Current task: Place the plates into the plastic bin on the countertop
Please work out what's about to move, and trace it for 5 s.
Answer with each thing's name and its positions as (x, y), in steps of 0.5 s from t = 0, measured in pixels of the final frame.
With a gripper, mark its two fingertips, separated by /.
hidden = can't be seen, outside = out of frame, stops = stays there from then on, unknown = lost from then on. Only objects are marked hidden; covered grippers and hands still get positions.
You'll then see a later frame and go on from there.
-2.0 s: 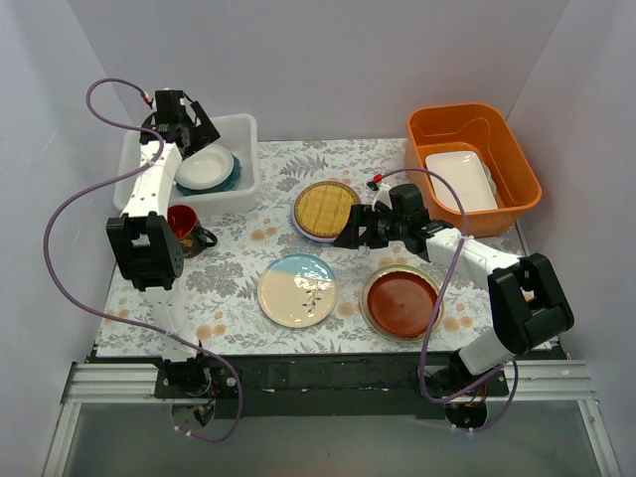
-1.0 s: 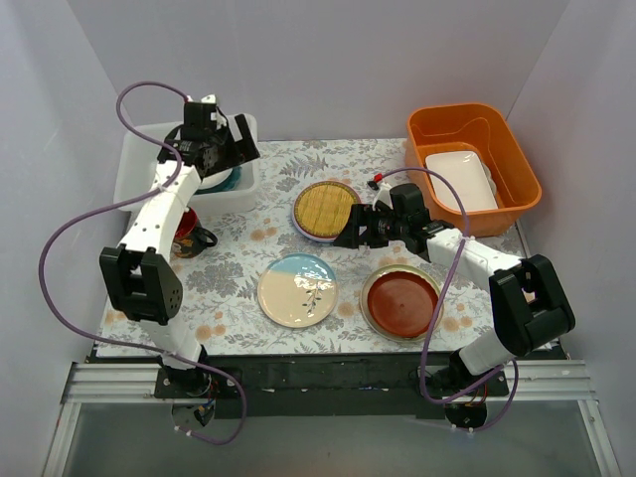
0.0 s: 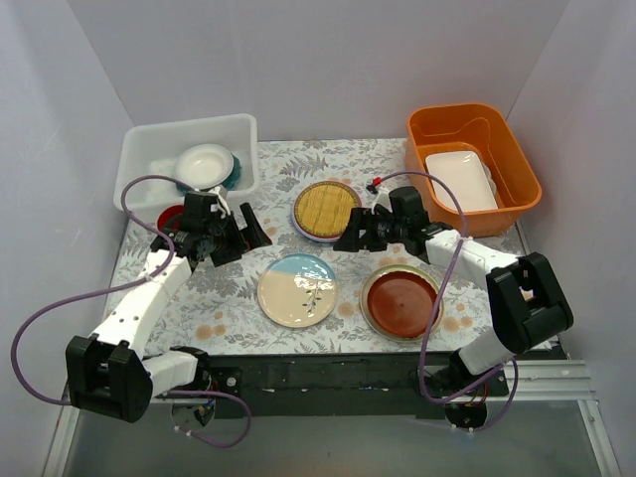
robot's left gripper: (241, 256)/(271, 241) (245, 287)/(273, 271) (247, 291)/(275, 274) (247, 300)/(275, 281) (250, 305)/(277, 286) (255, 302)/(280, 283) (259, 301)/(282, 282) (261, 301)/(281, 282) (265, 299)/(282, 283) (267, 298)/(281, 283) (273, 296)/(283, 284)
robot's right gripper: (334, 246)/(353, 246) (332, 254)/(347, 254) (329, 263)/(340, 263) (328, 266)/(338, 265) (329, 270)/(334, 270) (332, 273)/(332, 273) (331, 272)/(331, 272) (332, 271)/(332, 271) stops

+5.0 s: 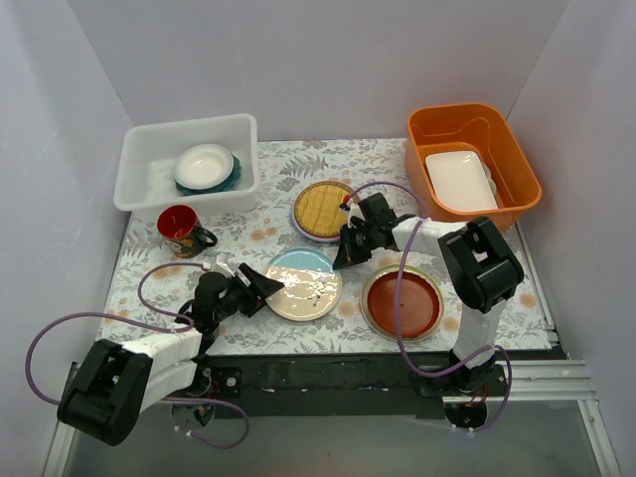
cream and blue plate: (302, 284) (303, 283) (303, 282) (303, 280) (303, 280) (303, 280) (302, 280) (300, 277) (298, 260) (295, 237) (295, 219)
robot's left gripper: (273, 296)/(283, 284) (278, 290)/(279, 288) (278, 289)/(280, 287) (277, 289)/(280, 287) (277, 289)/(280, 287) (277, 289)/(280, 286) (276, 287)/(278, 285) (273, 284)/(276, 282) (271, 267)/(274, 264) (268, 244)/(271, 242) (273, 215)/(277, 213)
robot's right gripper: (334, 267)/(334, 267) (334, 267)/(334, 267) (335, 267)/(335, 267) (328, 267)/(335, 267) (320, 268)/(338, 265) (320, 268)/(340, 264) (321, 262)/(341, 258) (323, 258)/(343, 253) (325, 256)/(345, 251) (329, 254)/(349, 249) (329, 251)/(349, 246)

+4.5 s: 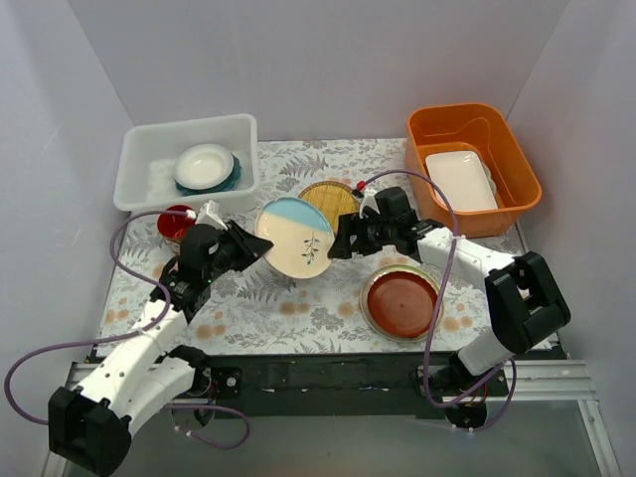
cream and blue plate: (295, 237) (295, 219) (294, 201) (284, 181) (267, 165) (241, 158) (216, 151) (208, 154) (209, 160) stops
robot's left gripper: (268, 244)/(271, 242) (273, 215)/(277, 212) (268, 202)/(271, 199) (258, 183)/(261, 180) (242, 172)/(245, 168) (212, 158)/(213, 154) (193, 162)/(193, 157) (187, 164)/(187, 159) (190, 178)/(191, 174) (190, 172)/(191, 167) (190, 171)/(192, 166)

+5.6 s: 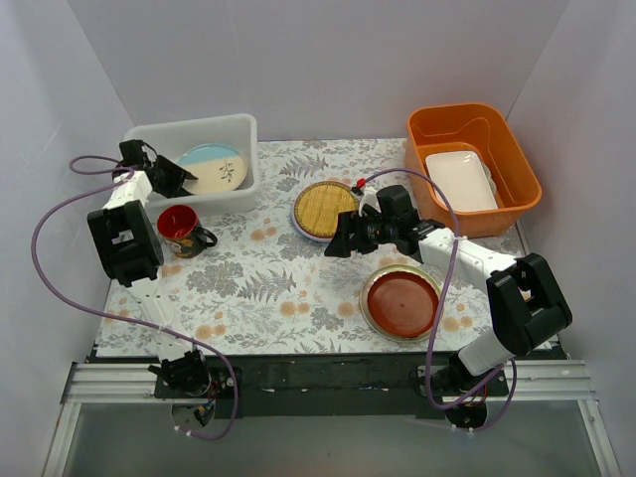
robot's left gripper: (191, 192)/(197, 179) (184, 199)/(196, 176) (169, 188)/(185, 160) (167, 168)/(183, 139) (205, 173)/(224, 147) (253, 196)/(276, 176) (299, 230)/(321, 218) (336, 268)/(354, 262) (361, 295)/(375, 291) (368, 300)/(380, 297) (374, 304)/(376, 303)
robot's right gripper: (325, 252)/(344, 247) (325, 252)/(344, 247) (325, 251)/(344, 246) (326, 250)/(345, 245) (327, 251)/(346, 245) (329, 250)/(348, 245) (343, 247)/(363, 245) (361, 248)/(382, 248) stops

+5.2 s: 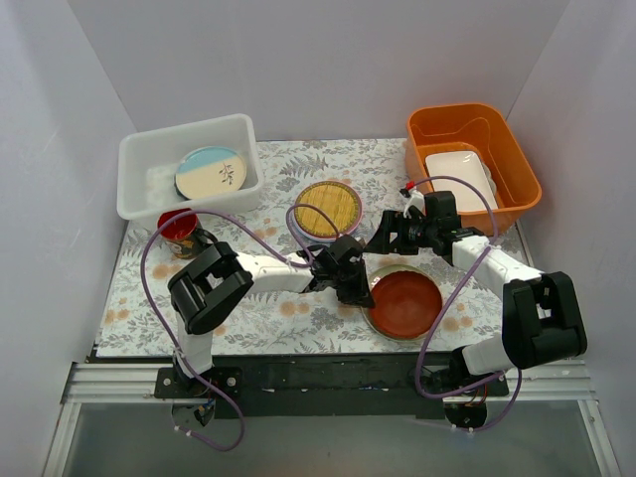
red-brown plate: (404, 303) (402, 301) (401, 295) (392, 297) (369, 285) (345, 266) (323, 244) (304, 214) (285, 182) (255, 167) (225, 157)
robot's left gripper: (372, 305)/(374, 305) (368, 304)/(370, 304) (368, 296)/(370, 296) (358, 297)/(360, 297) (336, 285)/(338, 285) (307, 271)/(309, 271) (289, 257)/(291, 256) (275, 223)/(277, 222) (256, 198)/(258, 197) (229, 185)/(230, 184) (203, 179)/(204, 178)
robot's right gripper: (365, 248)/(384, 249) (365, 248)/(384, 249) (364, 248)/(383, 248) (364, 248)/(383, 248) (364, 247)/(383, 248) (363, 245)/(382, 246) (359, 247)/(377, 247) (353, 255)/(371, 255) stops

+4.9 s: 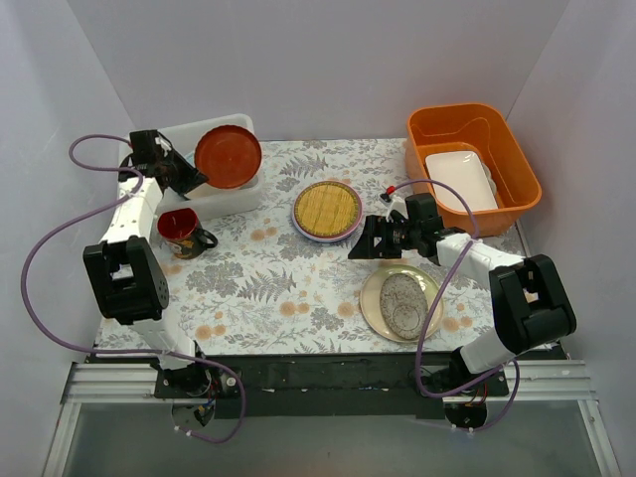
red-brown plate: (228, 157) (207, 156) (207, 163) (207, 168) stops
robot's left gripper: (205, 179)/(206, 178) (187, 180)/(188, 179) (187, 187)/(188, 185) (187, 188)/(187, 187) (178, 198)/(195, 174) (169, 184)/(187, 158) (187, 179)/(209, 155) (222, 178)/(248, 158) (263, 213)/(290, 198) (303, 238)/(329, 228) (341, 267)/(367, 262)

